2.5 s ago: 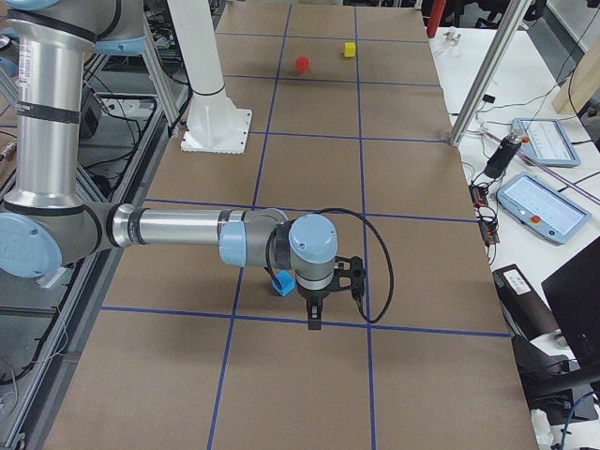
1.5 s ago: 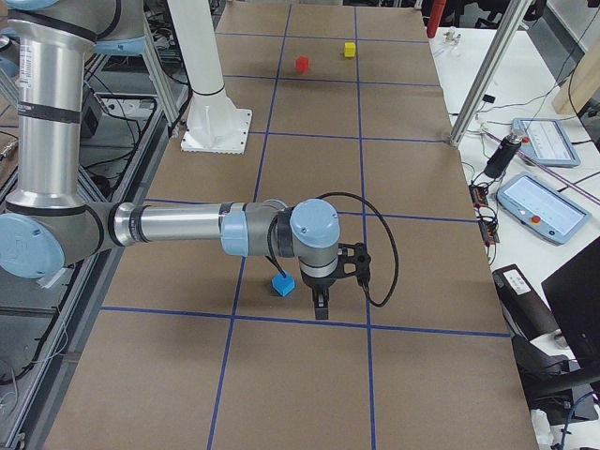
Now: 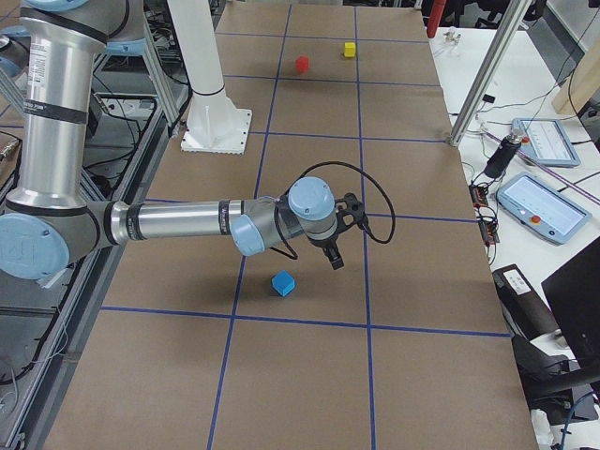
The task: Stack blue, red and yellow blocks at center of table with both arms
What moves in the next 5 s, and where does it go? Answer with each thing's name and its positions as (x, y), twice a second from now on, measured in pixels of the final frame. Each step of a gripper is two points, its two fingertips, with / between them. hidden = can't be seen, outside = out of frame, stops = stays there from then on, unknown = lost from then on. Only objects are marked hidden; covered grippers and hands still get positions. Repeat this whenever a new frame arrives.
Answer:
blue block: (283, 283) (283, 283) (283, 283) (283, 283) (283, 283) (284, 283) (306, 255) (334, 220) (338, 189) (337, 159) (337, 131)
robot's right gripper: (322, 233)/(336, 261) (296, 250)/(309, 275) (282, 257)/(295, 282) (277, 268)/(290, 292) (274, 272)/(287, 293) (274, 280)/(284, 294) (293, 264)/(302, 276) (326, 223)/(332, 235) (336, 166)/(339, 176) (335, 132)/(335, 141) (332, 132)/(332, 140)

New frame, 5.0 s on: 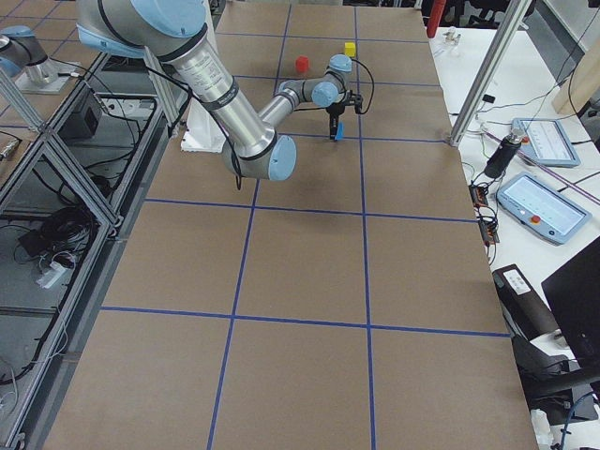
robot's left gripper: outside outside outside outside outside/(341, 4) (351, 17)/(347, 26) (347, 39)/(342, 47) (325, 50)/(316, 57) (314, 57)/(305, 64) (308, 59)/(298, 66) (303, 65)/(295, 70)
robot's right gripper: (332, 132)/(332, 140) (331, 130)/(331, 140) (345, 117)/(345, 132) (381, 120)/(383, 139) (408, 167)/(418, 190) (398, 235)/(416, 263) (375, 276)/(394, 308) (372, 281)/(390, 314) (372, 282)/(390, 314) stops

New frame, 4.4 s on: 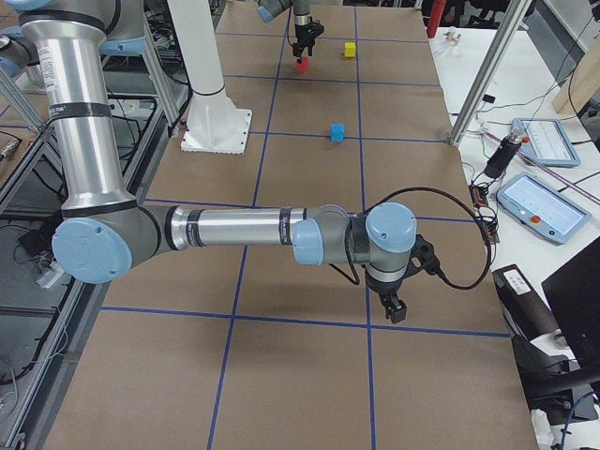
red block: (302, 64) (301, 64) (302, 65) (313, 75) (324, 85) (336, 103) (340, 114) (339, 120) stops
robot's left gripper: (309, 58)/(299, 66) (303, 64)/(295, 70) (302, 65)/(296, 69) (310, 65)/(304, 69) (323, 81)/(320, 87) (335, 102)/(334, 110) (340, 114)/(340, 122) (336, 119)/(337, 128) stops
robot's right gripper: (372, 283)/(390, 316) (371, 285)/(388, 318) (368, 289)/(385, 321) (357, 303)/(369, 337) (348, 315)/(353, 352) stops

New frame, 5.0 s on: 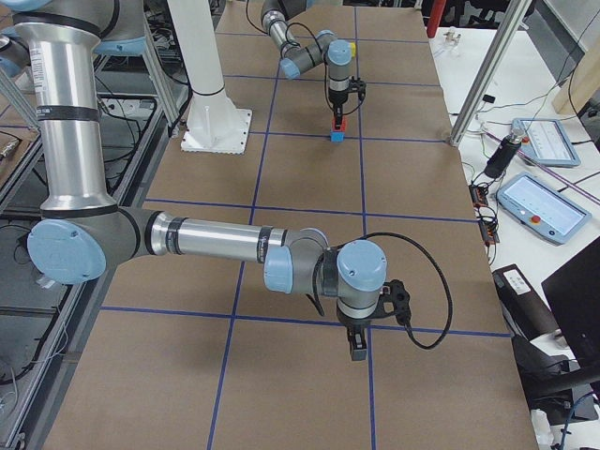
robot's left gripper: (336, 122)/(337, 130) (337, 122)/(337, 130) (337, 118)/(338, 131) (342, 102)/(340, 115) (357, 59)/(350, 70) (358, 31)/(351, 41) (354, 31)/(351, 41) (353, 38)/(352, 47) (352, 40)/(352, 49) (349, 45)/(349, 54) (348, 50)/(348, 57)

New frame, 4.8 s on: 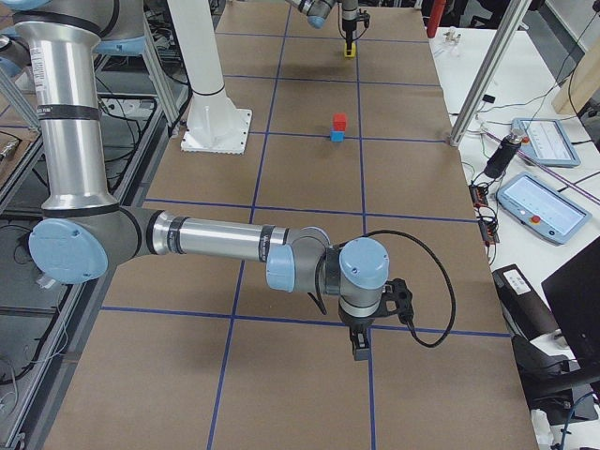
yellow block: (350, 50) (353, 45) (356, 40) (348, 64) (338, 92) (337, 104) (338, 106) (339, 108) stops
robot's left gripper: (348, 48)/(348, 57) (350, 50)/(350, 56) (355, 43)/(354, 49) (349, 60)/(349, 66) (336, 95)/(337, 103) (335, 105)/(336, 113) (338, 110)/(338, 118) stops
robot's right gripper: (351, 315)/(357, 352) (351, 315)/(357, 352) (345, 319)/(351, 356) (342, 322)/(348, 359) stops

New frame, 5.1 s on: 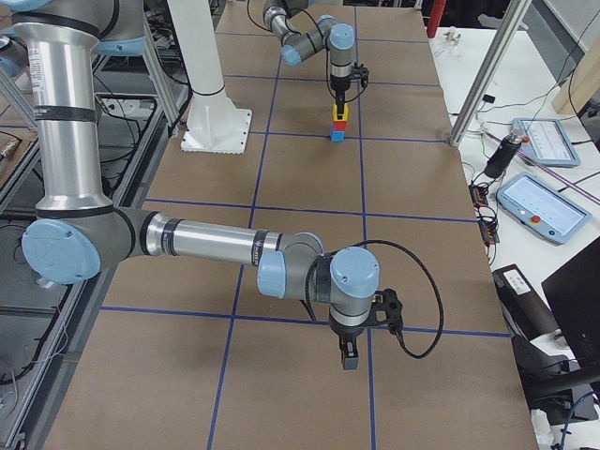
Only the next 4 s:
robot's left gripper: (339, 106)/(339, 120) (339, 95)/(339, 107) (340, 48)/(335, 60) outside/(343, 10) outside outside stops
robot's right gripper: (342, 324)/(347, 361) (342, 324)/(347, 361) (342, 324)/(347, 362) (334, 328)/(338, 366) (329, 326)/(334, 365) (331, 325)/(336, 363) stops

